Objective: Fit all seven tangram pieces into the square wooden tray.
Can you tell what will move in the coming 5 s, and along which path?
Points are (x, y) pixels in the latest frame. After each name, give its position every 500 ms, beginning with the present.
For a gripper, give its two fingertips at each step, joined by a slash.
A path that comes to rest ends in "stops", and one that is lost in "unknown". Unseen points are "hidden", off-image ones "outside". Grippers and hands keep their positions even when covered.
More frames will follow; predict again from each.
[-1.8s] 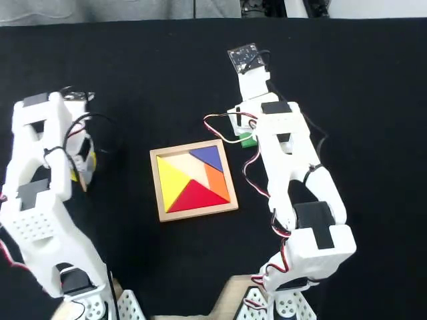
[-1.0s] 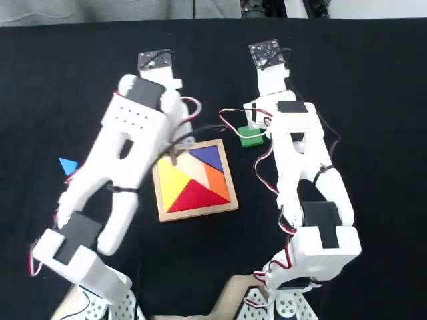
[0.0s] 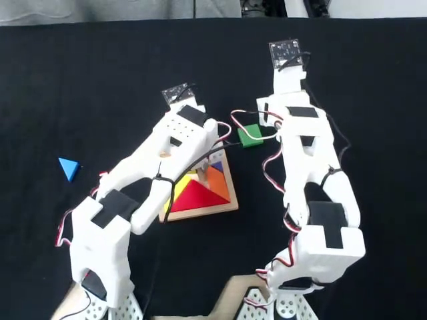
small brown triangle: (201, 175) (205, 178) (204, 177) (200, 177) (197, 177) (197, 177) (197, 177) (195, 175) (195, 172) (193, 170) (192, 170)
left gripper: (197, 173)/(206, 170) (201, 179)/(209, 175) (197, 179)/(211, 173) (183, 182)/(203, 175) (169, 179)/(194, 171) (162, 172)/(189, 164) (156, 170)/(183, 161) (157, 179)/(183, 171) (159, 179)/(187, 172) (176, 165)/(203, 160) (168, 169)/(195, 164)

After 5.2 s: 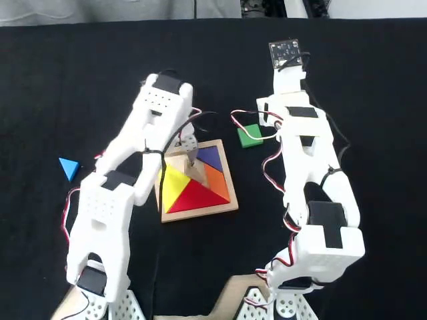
small brown triangle: (191, 170) (185, 170) (182, 168) (181, 167) (187, 168) (195, 173) (200, 176) stops
left gripper: (165, 171)/(192, 165) (154, 171)/(181, 166) (143, 171)/(171, 164) (142, 171)/(169, 163) (151, 168)/(178, 161) (166, 170)/(193, 166) (166, 169)/(193, 165) (165, 173)/(192, 170) (147, 174)/(175, 168) (113, 167)/(144, 156) (81, 199)/(102, 190)
right gripper: (278, 132)/(289, 131) (278, 132)/(289, 131) (278, 132)/(289, 131) (278, 132)/(289, 131) (278, 132)/(289, 131) (278, 132)/(289, 131) (278, 132)/(289, 131) (278, 132)/(289, 131) (275, 133)/(287, 132) (270, 135)/(283, 134) (246, 144)/(269, 138)

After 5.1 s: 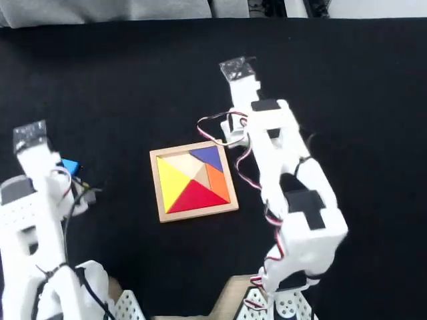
green square: hidden hidden (250, 139) (229, 150) (202, 165) (195, 165) (193, 165) stops
left gripper: (75, 207)/(93, 199) (80, 212)/(97, 204) (84, 213)/(99, 205) stops
right gripper: (241, 147)/(266, 139) (239, 144)/(264, 136) (240, 141)/(261, 134) (219, 154)/(239, 145) (193, 171)/(211, 159) (186, 172)/(204, 159) (185, 172)/(203, 159) (183, 173)/(202, 159) (182, 173)/(200, 159) (178, 167)/(199, 152) (177, 163)/(196, 149)

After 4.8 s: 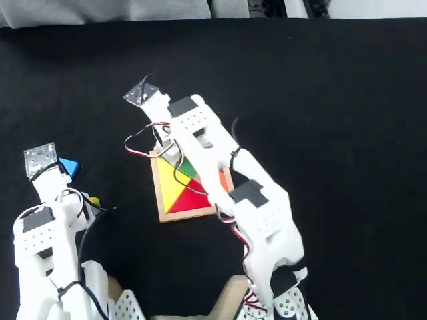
left gripper: (84, 213)/(99, 206) (83, 213)/(98, 206) (51, 197)/(75, 185) (46, 185)/(76, 176) (50, 179)/(85, 169) (58, 181)/(90, 165) (61, 177)/(87, 162) (64, 172)/(83, 160) (65, 169)/(81, 158) (65, 176)/(82, 161) (65, 183)/(83, 165)
right gripper: (177, 165)/(196, 151) (177, 161)/(196, 147) (234, 149)/(253, 142) (246, 145)/(266, 140) stops

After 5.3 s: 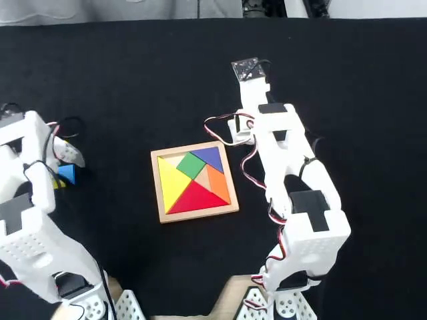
small blue triangle: (67, 173) (67, 172) (67, 172) (68, 172) (69, 172) (71, 171) (72, 171) (76, 160) hidden hidden (174, 159)
left gripper: (65, 187)/(84, 167) (60, 181)/(79, 161) (60, 179)/(78, 160) (62, 179)/(76, 163) (63, 178)/(75, 165) (66, 178)/(81, 163) (68, 178)/(83, 163) (70, 165)/(87, 153) (116, 151)/(127, 151) (163, 147)/(168, 159) (170, 151)/(175, 165)
right gripper: (248, 145)/(267, 140) (248, 145)/(267, 140) (248, 145)/(267, 140) (248, 145)/(267, 140) (248, 145)/(267, 140) (248, 145)/(267, 140) (248, 145)/(267, 140) (248, 145)/(267, 140) (260, 144)/(279, 140) (272, 142)/(291, 140) (273, 141)/(292, 139)

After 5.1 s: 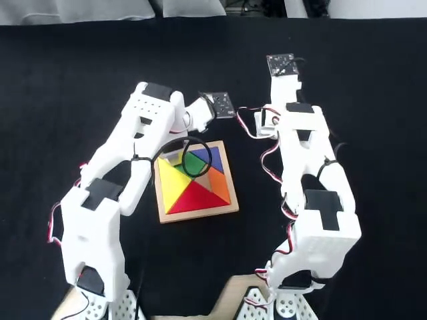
left gripper: (171, 152)/(176, 166) (167, 150)/(175, 175) (139, 142)/(149, 157) (102, 157)/(119, 162) (90, 195)/(97, 195) (84, 199)/(93, 196) (77, 189)/(87, 186) (43, 142)/(53, 139) (31, 115)/(37, 113) (56, 134)/(67, 130) (81, 152)/(97, 148)
right gripper: (274, 141)/(292, 139) (274, 141)/(292, 139) (274, 142)/(292, 140) (268, 156)/(284, 153) (244, 194)/(256, 189) (236, 197)/(249, 191) (240, 189)/(252, 184) (260, 148)/(272, 144) (268, 102)/(275, 100) (279, 117)/(285, 116) (290, 132)/(295, 132)

